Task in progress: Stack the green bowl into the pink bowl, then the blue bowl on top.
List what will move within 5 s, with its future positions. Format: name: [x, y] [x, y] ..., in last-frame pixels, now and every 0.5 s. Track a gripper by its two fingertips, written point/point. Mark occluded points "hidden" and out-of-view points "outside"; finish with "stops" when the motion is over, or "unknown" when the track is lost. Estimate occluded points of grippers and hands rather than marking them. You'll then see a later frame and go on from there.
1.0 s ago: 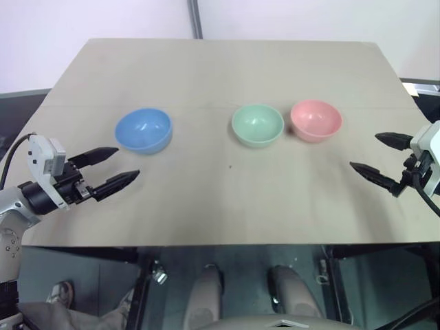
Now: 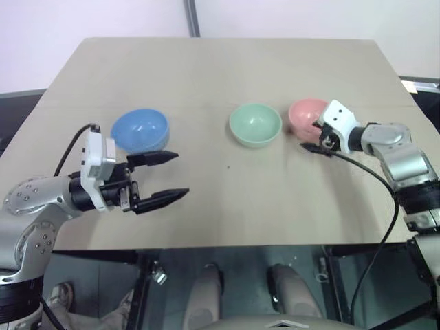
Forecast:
pink bowl: [313, 120] [303, 133] [256, 157] [225, 159] [221, 161] [221, 161] [223, 160] [225, 159] stops
green bowl: [256, 125] [255, 125] [253, 122] [254, 118] [250, 116] [254, 113] [246, 128] [225, 154] stops
blue bowl: [141, 131] [140, 131] [139, 131] [139, 131] [132, 134] [132, 134] [135, 133] [138, 131] [137, 130] [129, 124] [193, 127]
left gripper: [179, 155]/[190, 190] [181, 156]/[193, 192] [178, 156]/[191, 191] [172, 155]/[186, 188] [173, 153]/[187, 186] [169, 157]/[186, 190] [153, 148]/[171, 176] [133, 139]/[155, 160] [138, 138]/[151, 156] [140, 140]/[147, 151] [191, 142]/[194, 156]
right gripper: [312, 124]/[300, 144] [296, 148]/[288, 156] [254, 160]/[245, 179] [219, 130]/[211, 168] [268, 121]/[263, 151] [258, 126]/[256, 137] [241, 130]/[241, 148] [218, 131]/[220, 165] [247, 128]/[242, 163] [273, 126]/[263, 162] [291, 127]/[277, 160]

